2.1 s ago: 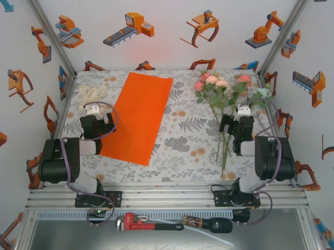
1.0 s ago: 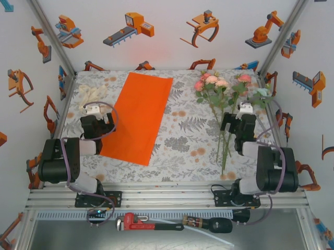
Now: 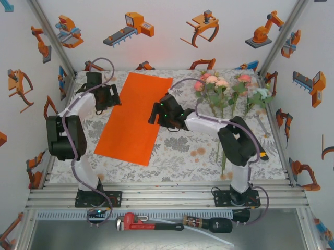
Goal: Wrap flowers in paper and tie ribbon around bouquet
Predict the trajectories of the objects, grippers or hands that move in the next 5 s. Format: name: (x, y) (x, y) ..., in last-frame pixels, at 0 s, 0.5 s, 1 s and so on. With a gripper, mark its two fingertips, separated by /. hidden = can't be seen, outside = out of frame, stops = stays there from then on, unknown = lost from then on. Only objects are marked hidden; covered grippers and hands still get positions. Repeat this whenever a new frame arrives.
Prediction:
orange wrapping paper: (135, 119) (134, 119) (134, 119) (135, 119) (136, 119) (143, 123) (149, 122) (154, 121) (159, 119) (164, 117) (166, 118)
robot's left gripper: (105, 100)/(117, 97) (109, 101)/(118, 100) (112, 101)/(120, 101) (113, 102)/(118, 101) (115, 101)/(117, 101) (124, 97)/(124, 97) (127, 97)/(127, 97) (126, 98)/(126, 98) (109, 93)/(117, 88) (139, 121)/(142, 119) (144, 123)/(146, 123)
robot's right gripper: (153, 114)/(165, 117) (152, 121)/(160, 123) (154, 120)/(161, 122) (155, 120)/(162, 122) (156, 120)/(163, 122) (166, 115)/(177, 116) (146, 129)/(158, 119) (128, 157)/(133, 142) (149, 117)/(149, 117) (176, 115)/(176, 115) (195, 117)/(195, 117)

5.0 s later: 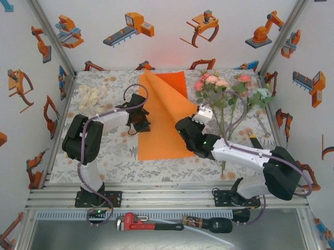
orange wrapping paper: (166, 118) (160, 116) (156, 116) (156, 118) (155, 121) (155, 124) (155, 126) (156, 127) stops
robot's left gripper: (144, 123)/(146, 123) (120, 115)/(123, 113) (128, 112)/(133, 110) (122, 130)/(125, 129) (112, 119)/(115, 117) (108, 111)/(113, 108) (110, 121)/(115, 118) (102, 122)/(106, 119) (112, 122)/(118, 118) (125, 111)/(134, 108) (130, 113)/(139, 111)
robot's right gripper: (194, 117)/(194, 117) (201, 142)/(209, 146) (193, 111)/(202, 112) (164, 110)/(172, 110) (175, 130)/(183, 130) (181, 113)/(189, 115) (188, 121)/(196, 123) (181, 126)/(189, 128) (199, 123)/(207, 126) (226, 103)/(235, 107) (225, 109)/(227, 110)

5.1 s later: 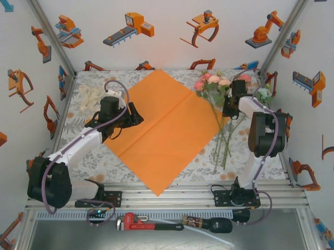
peach flower stem: (221, 111) (225, 98) (175, 82) (149, 89) (146, 98) (148, 101) stops
white flower stem: (223, 112) (223, 112) (223, 112) (223, 112) (223, 112) (223, 112) (223, 112) (224, 110) (222, 92) (176, 82) (157, 87)
robot's left gripper: (130, 113)/(139, 111) (128, 113)/(137, 111) (118, 111)/(129, 108) (115, 122)/(130, 116) (116, 123)/(131, 118) (119, 123)/(134, 118) (147, 119)/(159, 121) (149, 119)/(161, 122) (140, 118)/(155, 120) (127, 117)/(145, 118) (126, 118)/(143, 118)
robot's right gripper: (225, 109)/(227, 109) (231, 95)/(231, 95) (181, 73)/(181, 73) (143, 79)/(143, 79) (149, 90)/(150, 90) (156, 82)/(162, 83) (227, 94)/(232, 96) (225, 106)/(228, 107) (229, 88)/(229, 88) (168, 72)/(168, 72) (156, 95)/(159, 96)

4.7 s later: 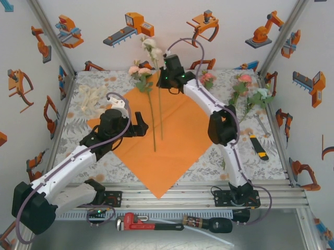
white flower stem: (157, 82) (157, 89) (156, 96) (156, 102) stops
pink multi-bloom flower stem: (212, 108) (212, 108) (212, 108) (212, 107) (211, 97) (210, 87) (194, 79) (171, 93) (160, 100) stops
robot's left gripper: (126, 117)/(144, 117) (126, 118)/(143, 118) (137, 116)/(152, 118) (160, 122)/(170, 128) (159, 122)/(170, 128) (155, 121)/(168, 127) (132, 112)/(149, 113) (122, 118)/(140, 117) (124, 119)/(141, 118) (148, 118)/(160, 124) (162, 122)/(172, 132)
robot's right gripper: (160, 77)/(160, 77) (154, 95)/(159, 96) (179, 75)/(188, 76) (218, 97)/(224, 97) (213, 106)/(218, 107) (216, 103)/(216, 103) (192, 78)/(192, 78) (159, 92)/(159, 92) (160, 96)/(164, 97) (202, 78)/(209, 80) (234, 104)/(240, 107)

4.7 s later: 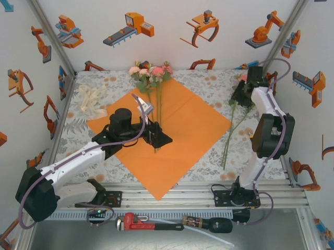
single pink rose stem: (234, 114) (232, 107) (231, 100) (229, 93) (180, 96) (171, 100) stops
pale blue flower stem: (244, 118) (244, 118) (244, 118) (244, 118) (244, 118) (244, 118) (244, 118) (244, 118) (244, 115) (238, 99) (198, 90)
robot's left gripper: (161, 122)/(171, 131) (162, 122)/(171, 132) (160, 122)/(171, 132) (139, 115)/(156, 120) (124, 115)/(143, 117) (123, 117)/(141, 117) (136, 117)/(152, 121) (170, 125)/(177, 137) (169, 127)/(177, 139) (156, 116)/(169, 126) (120, 115)/(137, 114)
robot's right gripper: (236, 94)/(242, 97) (233, 108)/(238, 111) (234, 108)/(237, 109) (233, 90)/(233, 90) (178, 82)/(178, 82) (171, 91)/(174, 92) (195, 83)/(201, 85) (246, 109)/(251, 112) (239, 115)/(243, 117) (243, 103)/(243, 103) (180, 88)/(180, 88)

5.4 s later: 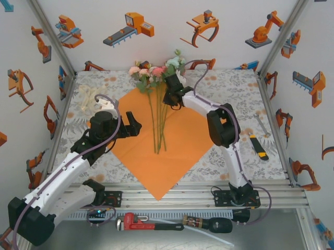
orange wrapping paper: (159, 131) (159, 131) (159, 131) (159, 131) (159, 131) (159, 131) (159, 131) (161, 131) (166, 128) (168, 127) (168, 127)
robot's left gripper: (119, 118)/(136, 116) (119, 118)/(136, 117) (114, 138)/(129, 133) (115, 166)/(125, 157) (123, 161)/(130, 154) (123, 155)/(132, 147) (116, 157)/(125, 151) (123, 155)/(129, 151) (134, 151)/(137, 148) (137, 149)/(138, 148) (138, 148)/(139, 147)
robot's right gripper: (169, 96)/(169, 96) (167, 92)/(172, 94) (191, 111)/(198, 112) (191, 141)/(198, 142) (194, 143)/(202, 145) (193, 139)/(204, 140) (194, 136)/(209, 138) (194, 136)/(209, 138) (195, 137)/(210, 139) (205, 145)/(220, 152) (195, 152)/(203, 160)

